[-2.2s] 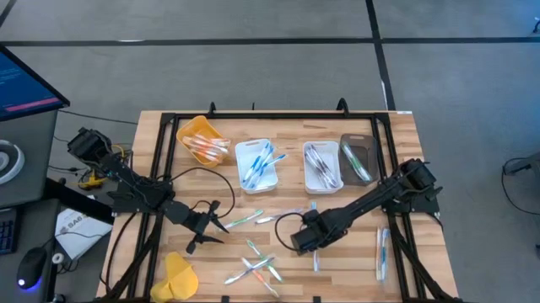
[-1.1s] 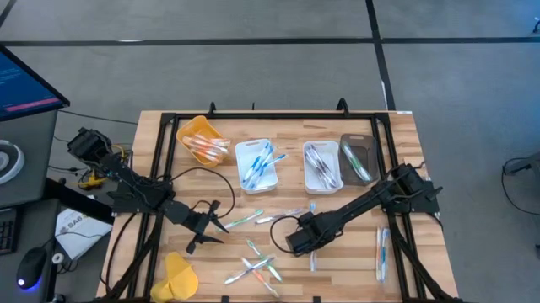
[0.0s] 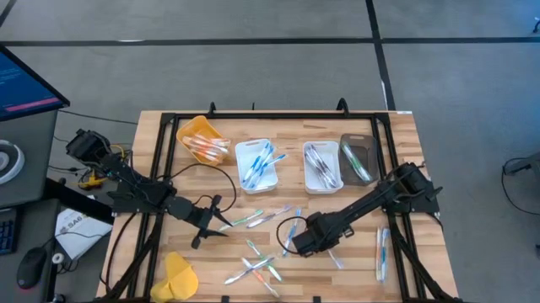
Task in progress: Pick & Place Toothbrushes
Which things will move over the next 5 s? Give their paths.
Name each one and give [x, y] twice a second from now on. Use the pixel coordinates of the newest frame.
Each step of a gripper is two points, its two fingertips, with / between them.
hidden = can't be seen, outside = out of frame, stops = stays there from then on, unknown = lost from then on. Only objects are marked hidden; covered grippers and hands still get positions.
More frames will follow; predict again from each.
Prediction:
purple and white toothbrush: [327, 247] [325, 222] [332, 174] [327, 163] [326, 166] [325, 168] stops
robot's left gripper: [232, 227]/[228, 236] [232, 227]/[228, 236] [233, 227]/[229, 235] [237, 219]/[233, 228] [245, 189]/[244, 198] [244, 165]/[246, 174] [244, 163]/[246, 172] [244, 162]/[246, 171] [244, 161]/[246, 170] [246, 172]/[246, 181] [244, 187]/[242, 197]
robot's right gripper: [326, 243]/[326, 242] [323, 216]/[323, 216] [331, 172]/[331, 171] [323, 159]/[324, 158] [324, 162]/[324, 162] [320, 166]/[320, 166] [325, 172]/[325, 171] [322, 176]/[328, 173] [322, 178]/[332, 171] [331, 213]/[341, 205] [359, 235]/[371, 229]

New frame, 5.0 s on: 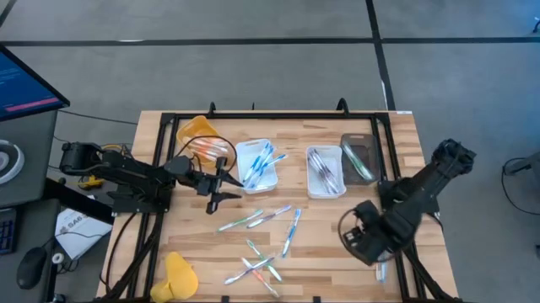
orange and white toothbrush: [378, 253] [378, 253] [378, 253] [378, 253] [377, 254] [377, 254] [376, 254] [376, 254] [373, 252] [359, 243] [336, 235]
robot's left gripper: [244, 187]/[242, 197] [244, 187]/[242, 197] [244, 187]/[242, 197] [245, 185]/[243, 194] [246, 180]/[245, 189] [246, 177]/[245, 187] [246, 177]/[245, 187] [246, 178]/[245, 188] [245, 186]/[243, 195] [245, 188]/[242, 197] [261, 202]/[258, 213]
robot's right gripper: [359, 235]/[371, 229] [372, 250]/[384, 244] [373, 255]/[385, 248] [373, 253]/[384, 247] [369, 254]/[379, 248] [367, 252]/[378, 247] [367, 251]/[377, 246] [368, 249]/[376, 246] [372, 247]/[373, 247] [348, 236]/[348, 235] [305, 230]/[305, 229]

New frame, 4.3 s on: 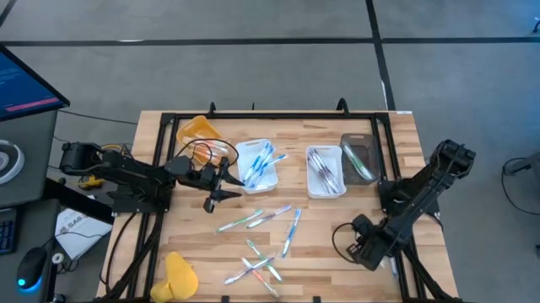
orange and white toothbrush: [369, 247] [345, 238] [321, 230] [302, 223] [291, 217] [284, 216] [282, 216] [272, 206] [256, 189] [239, 173] [223, 157]
robot's left gripper: [245, 186]/[242, 195] [251, 194]/[248, 203] [271, 204]/[267, 219] [285, 201]/[283, 218] [284, 208]/[280, 226] [284, 204]/[282, 221] [283, 209]/[282, 217] [283, 211]/[282, 212] [252, 191]/[252, 192] [214, 147]/[214, 148] [208, 143]/[208, 144]
robot's right gripper: [364, 242]/[364, 242] [319, 225]/[319, 225] [297, 226]/[297, 226] [287, 220]/[287, 220] [285, 219]/[285, 219] [279, 215]/[279, 215] [278, 216]/[278, 215] [277, 222]/[279, 213] [285, 242]/[286, 226] [284, 244]/[287, 228] [286, 249]/[289, 233]

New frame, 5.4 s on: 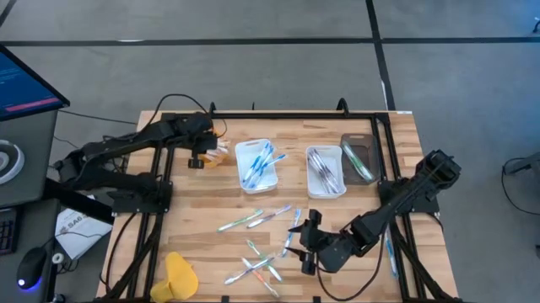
robot's left gripper: [208, 144]/[208, 145] [205, 147]/[204, 150] [203, 146]/[203, 150] [204, 143]/[204, 149] [216, 166]/[216, 172] [224, 213]/[223, 219] [231, 218]/[230, 224] stops
robot's right gripper: [286, 247]/[288, 231] [285, 247]/[288, 231] [285, 247]/[288, 231] [286, 247]/[288, 231] [286, 247]/[289, 231] [285, 242]/[286, 226] [281, 231]/[283, 216] [283, 237]/[284, 221] stops

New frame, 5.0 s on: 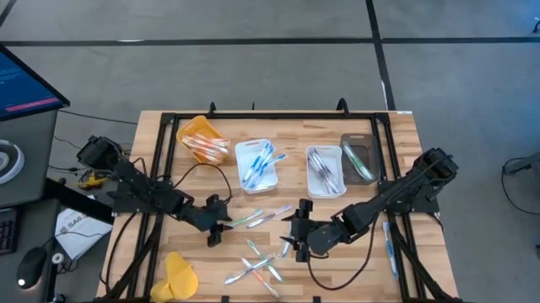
green and white toothbrush: [240, 221] [240, 221] [240, 221] [240, 221] [241, 222] [243, 224] [245, 221] [249, 214] [245, 216] [245, 213] [249, 211]
purple and white toothbrush: [269, 216] [269, 216] [269, 216] [269, 216] [269, 216] [272, 226] [274, 232] stops
robot's left gripper: [231, 221]/[232, 228] [233, 222]/[233, 228] [232, 225]/[231, 232] [233, 222]/[232, 229] [233, 223]/[232, 230] [232, 226]/[232, 228] [235, 213]/[235, 214] [242, 214]/[242, 215] [242, 218]/[242, 219] [244, 212]/[244, 213] [247, 209]/[247, 210]
robot's right gripper: [280, 236]/[282, 220] [280, 236]/[282, 220] [280, 236]/[282, 220] [280, 236]/[282, 220] [280, 236]/[282, 220] [280, 235]/[281, 220] [280, 235]/[282, 219] [277, 228]/[279, 213] [264, 228]/[266, 211] [256, 223]/[257, 205] [256, 221]/[256, 204]

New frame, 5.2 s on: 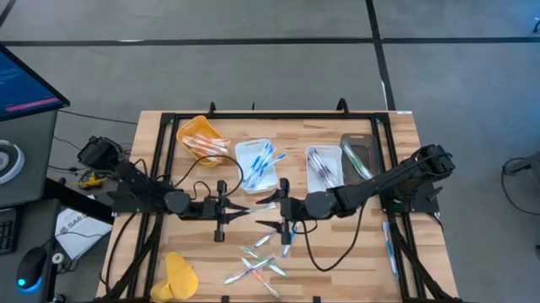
green and white toothbrush: [251, 211] [253, 212] [254, 210] [254, 210] [254, 210] [254, 209] [255, 208] [256, 208] [256, 211] [263, 211] [277, 210]
robot's right gripper: [256, 221]/[256, 204] [256, 222]/[256, 205] [256, 222]/[256, 205] [256, 222]/[256, 205] [256, 221]/[256, 204] [256, 221]/[256, 204] [256, 221]/[256, 203] [256, 216]/[256, 208] [256, 212]/[256, 211] [260, 212]/[260, 211] [279, 211]/[279, 210]

